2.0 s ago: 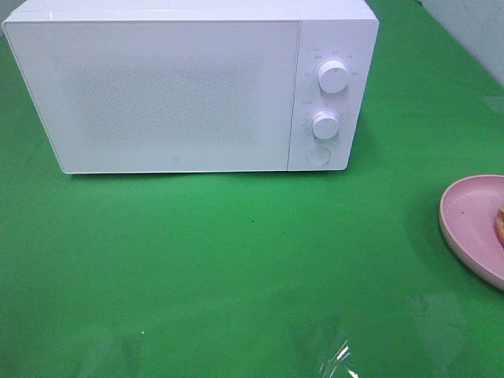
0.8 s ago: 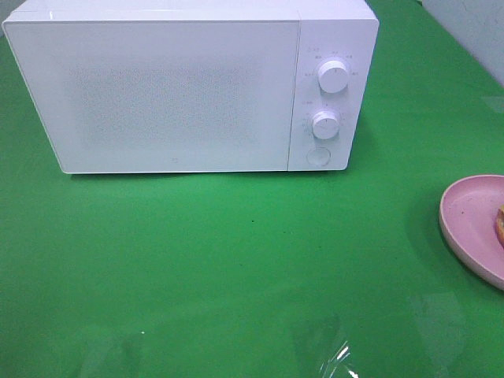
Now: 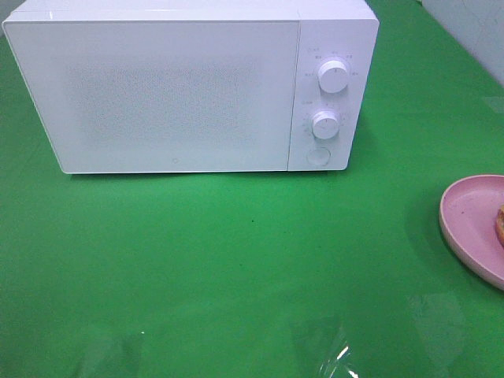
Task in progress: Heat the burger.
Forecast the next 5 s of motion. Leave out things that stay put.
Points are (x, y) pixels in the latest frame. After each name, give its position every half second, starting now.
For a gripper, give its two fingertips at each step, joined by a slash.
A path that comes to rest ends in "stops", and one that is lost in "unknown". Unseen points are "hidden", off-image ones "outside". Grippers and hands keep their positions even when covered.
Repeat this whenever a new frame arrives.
black robot gripper: outside outside outside outside (452, 131)/(458, 132) (404, 147)/(410, 148) (374, 158)/(380, 160) (373, 162)/(377, 167) (374, 166)/(375, 172) (370, 171)/(370, 178) (356, 165)/(356, 171)

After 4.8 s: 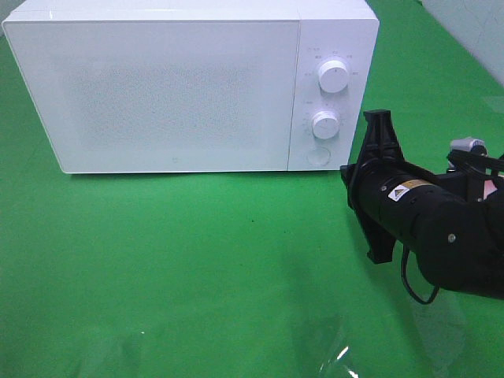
white microwave door: (161, 96) (161, 96) (161, 96) (161, 96) (161, 96) (161, 96) (161, 96) (153, 116) (121, 149) (97, 166) (88, 172)
black robot gripper: (363, 169)/(363, 175) (346, 159)/(346, 165) (334, 154)/(334, 160) (324, 156)/(324, 161) (320, 153)/(320, 158) (321, 153)/(321, 158) (320, 153)/(320, 158) (318, 153)/(318, 158) (318, 153)/(318, 158) (319, 149)/(319, 155) (320, 143)/(320, 149)

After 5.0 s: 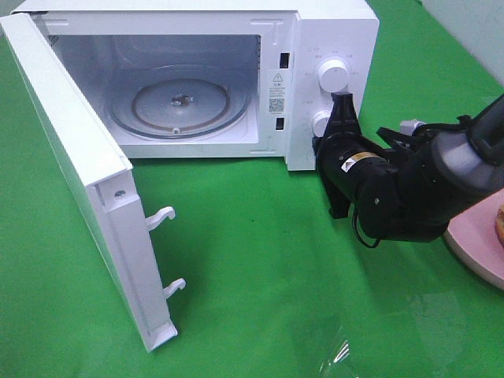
black robot gripper: (320, 143)/(320, 149) (321, 158)/(322, 163) (311, 180)/(313, 184) (319, 232)/(324, 234) (372, 232)/(378, 234) (394, 228)/(415, 229) (417, 223)/(451, 224) (433, 221)/(480, 222) (425, 234)/(477, 229) (416, 246)/(474, 235) (416, 253)/(471, 239)

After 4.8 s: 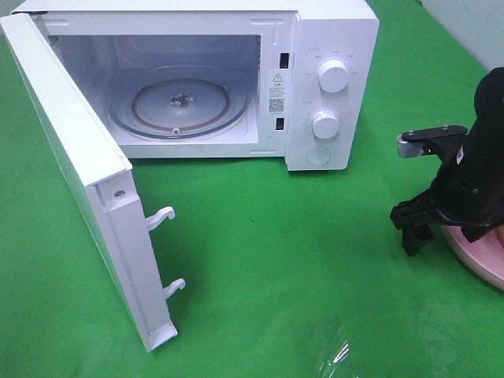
pink plate: (502, 234) (502, 234) (502, 234) (502, 234) (502, 233) (502, 231) (502, 226) (502, 230) (502, 222) (502, 219) (502, 228)
burger: (502, 218) (502, 218) (502, 218) (502, 218) (502, 217) (502, 214) (502, 208) hidden hidden hidden hidden
black robot gripper: (411, 254)/(472, 239) (424, 251)/(468, 239) (436, 249)/(464, 238) (447, 247)/(461, 238) (450, 247)/(462, 239) (454, 248)/(463, 239) (458, 248)/(466, 238) (466, 259)/(475, 249) (495, 261)/(501, 250) (502, 272)/(502, 260) (502, 284)/(502, 270)

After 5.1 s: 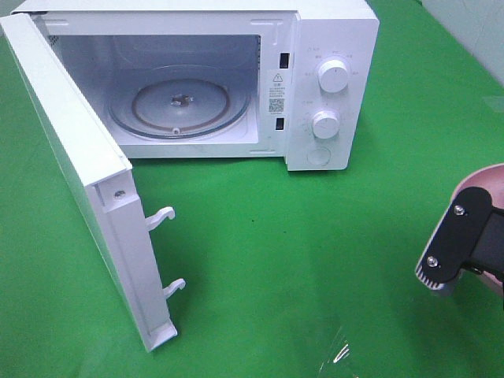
pink plate: (502, 230) (456, 219) (408, 209) (366, 200) (342, 197) (319, 194) (294, 190) (258, 178) (228, 164) (202, 149) (181, 140)
burger: hidden hidden hidden (357, 159) (335, 157) (314, 154) (289, 151) (255, 142) (226, 130) (201, 116) (179, 107)
black robot gripper: (502, 286)/(502, 272) (475, 272)/(474, 257) (446, 258)/(443, 242) (418, 246)/(416, 229) (399, 240)/(399, 223) (381, 234)/(383, 217) (358, 226)/(362, 210) (319, 213)/(324, 197) (287, 197)/(292, 182) (260, 180)/(264, 166) (238, 167)/(241, 155)

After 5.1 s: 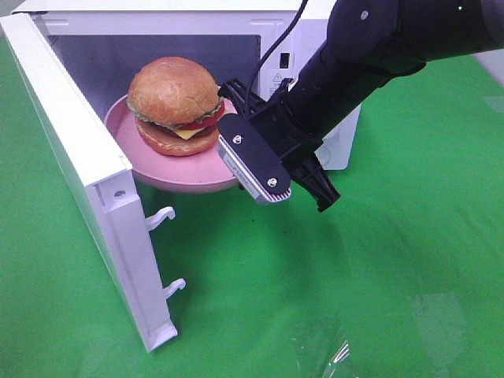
pink plate: (177, 139) (178, 131) (177, 122) (176, 114) (175, 107) (172, 101) stops
burger: (176, 106) (176, 99) (174, 91) (173, 85) (172, 79) (169, 72) (167, 73) stops
black robot gripper: (234, 165)/(237, 153) (227, 157)/(230, 145) (218, 147)/(221, 136) (210, 140)/(213, 129) (203, 132)/(205, 122) (195, 126)/(198, 115) (192, 125)/(194, 113) (192, 128)/(192, 106) (191, 124)/(189, 96) (195, 127)/(190, 95) (208, 144)/(201, 99)

